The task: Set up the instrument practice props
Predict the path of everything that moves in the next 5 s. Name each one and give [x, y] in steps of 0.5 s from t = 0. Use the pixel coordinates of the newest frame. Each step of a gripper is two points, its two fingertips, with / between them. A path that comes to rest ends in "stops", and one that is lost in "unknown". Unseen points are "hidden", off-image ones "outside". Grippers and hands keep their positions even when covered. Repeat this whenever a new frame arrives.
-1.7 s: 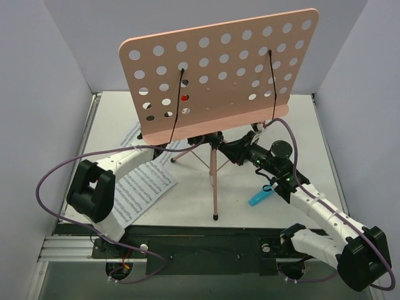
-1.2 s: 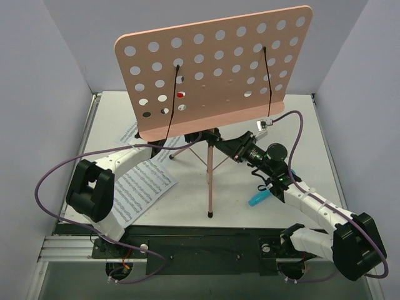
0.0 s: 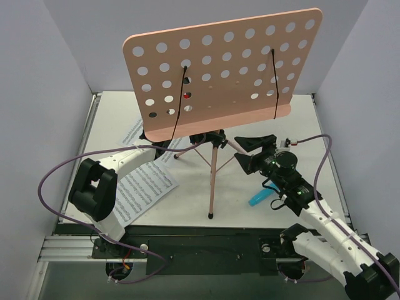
robot's right gripper: [235, 140]/[234, 153] [247, 154]/[267, 163] [253, 164]/[272, 167] [238, 166]/[252, 152] [228, 163]/[234, 147] [224, 157]/[227, 144] [222, 152]/[224, 142] [221, 148]/[222, 141] [221, 144]/[222, 140] [220, 145]/[222, 141] [216, 144]/[218, 141]

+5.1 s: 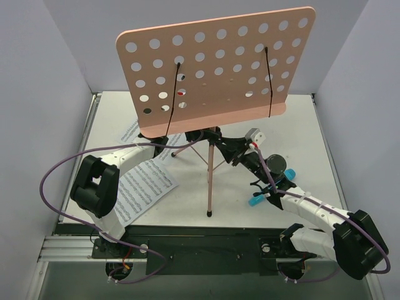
robot's right gripper: [216, 143]/[218, 140] [213, 145]/[215, 144] [215, 159]/[220, 155] [218, 163]/[225, 150] [221, 149]/[226, 140] [218, 143]/[220, 140] [218, 142]/[219, 139] [218, 141]/[219, 140] [222, 140]/[223, 140] [225, 138]/[225, 138] [231, 140]/[232, 143]

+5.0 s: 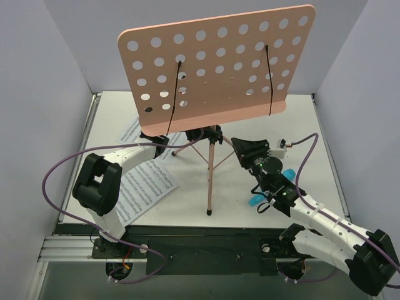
pink perforated music stand: [214, 88] [214, 88] [214, 88] [215, 89] [221, 87] [229, 84] [238, 80] [231, 77] [216, 74] [207, 76] [201, 77]
sheet of music: [152, 141] [152, 141] [152, 141] [152, 141] [153, 140] [154, 140] [155, 140] [152, 141] [148, 143] [140, 148] [134, 153]
robot's left gripper: [220, 129]/[220, 134] [220, 129]/[220, 134] [220, 129]/[220, 134] [220, 129]/[220, 134] [221, 130]/[221, 136] [223, 129]/[223, 135] [235, 123]/[233, 128] [232, 118]/[229, 130] [222, 122]/[220, 136] [210, 122]/[210, 135] [208, 126]/[205, 136]
robot's right gripper: [232, 140]/[233, 144] [227, 140]/[234, 140] [219, 139]/[221, 139] [220, 138]/[221, 138] [223, 139]/[222, 140] [243, 141]/[245, 147] [260, 166]/[265, 170] [258, 169]/[266, 172] [258, 170]/[267, 172] stops

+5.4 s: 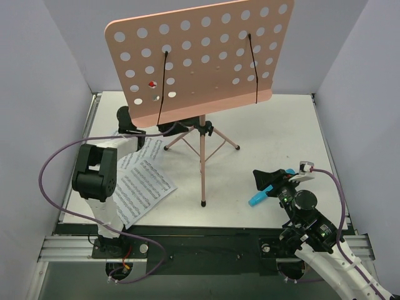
sheet of music: [136, 192] [136, 192] [136, 192] [136, 192] [136, 192] [136, 192] [135, 192] [136, 195] [156, 201] [219, 196] [235, 210]
robot's left gripper: [190, 119]/[189, 129] [161, 122]/[168, 128] [129, 163]/[144, 151] [125, 181]/[140, 168] [123, 177]/[140, 165] [120, 174]/[139, 164] [120, 174]/[139, 165] [118, 173]/[137, 164] [111, 156]/[131, 148] [119, 147]/[137, 143] [161, 155]/[168, 168]
robot's right gripper: [254, 171]/[264, 173] [253, 172]/[263, 173] [246, 177]/[256, 179] [217, 200]/[226, 194] [172, 201]/[183, 197] [160, 198]/[173, 200] [156, 192]/[162, 196] [161, 186]/[161, 186] [164, 193]/[164, 193] [238, 191]/[238, 191] [250, 214]/[250, 214]

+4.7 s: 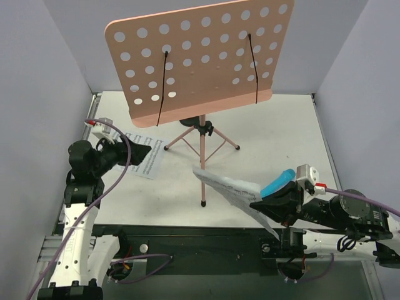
sheet of music: [236, 196] [234, 219] [239, 217] [236, 212] [233, 216] [233, 220] [236, 221] [229, 210] [220, 201] [211, 193] [205, 187]
robot's left gripper: [136, 145]/[151, 146] [165, 161]/[168, 182] [170, 169]/[168, 196] [177, 171]/[173, 198] [197, 180]/[189, 206] [217, 192]/[211, 217] [217, 202]/[216, 207] [211, 200]/[211, 200] [187, 180]/[187, 180] [182, 180]/[182, 180] [178, 180]/[178, 180]
robot's right gripper: [248, 205]/[248, 205] [254, 214]/[254, 214] [257, 211]/[257, 211] [250, 203]/[250, 203] [235, 210]/[235, 210] [235, 212]/[235, 212] [235, 212]/[235, 212] [234, 214]/[237, 200] [244, 207]/[247, 196] [245, 202]/[248, 195] [247, 197]/[247, 197]

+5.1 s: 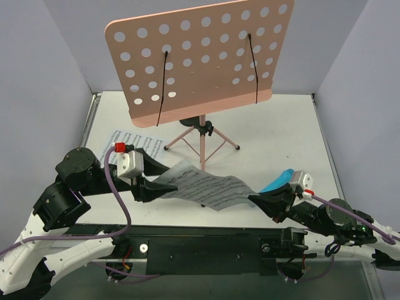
sheet of music: [205, 187] [224, 212] [230, 222] [229, 222] [228, 216] [227, 202] [225, 188] [233, 166] [234, 140] [229, 109] [224, 78]
robot's left gripper: [177, 172]/[179, 187] [182, 163]/[186, 192] [213, 186]/[212, 212] [225, 200]/[225, 218] [218, 199]/[218, 199] [199, 179]/[199, 179] [202, 177]/[202, 177] [192, 154]/[199, 174] [153, 120]/[168, 136] [148, 94]/[167, 105] [156, 77]/[176, 88]
robot's right gripper: [247, 197]/[247, 197] [241, 203]/[241, 203] [235, 208]/[235, 208] [234, 209]/[234, 209] [239, 212]/[244, 196] [241, 204]/[247, 190] [238, 191]/[238, 191] [244, 178]/[244, 178] [237, 146]/[237, 146] [238, 120]/[238, 120] [255, 75]/[255, 75]

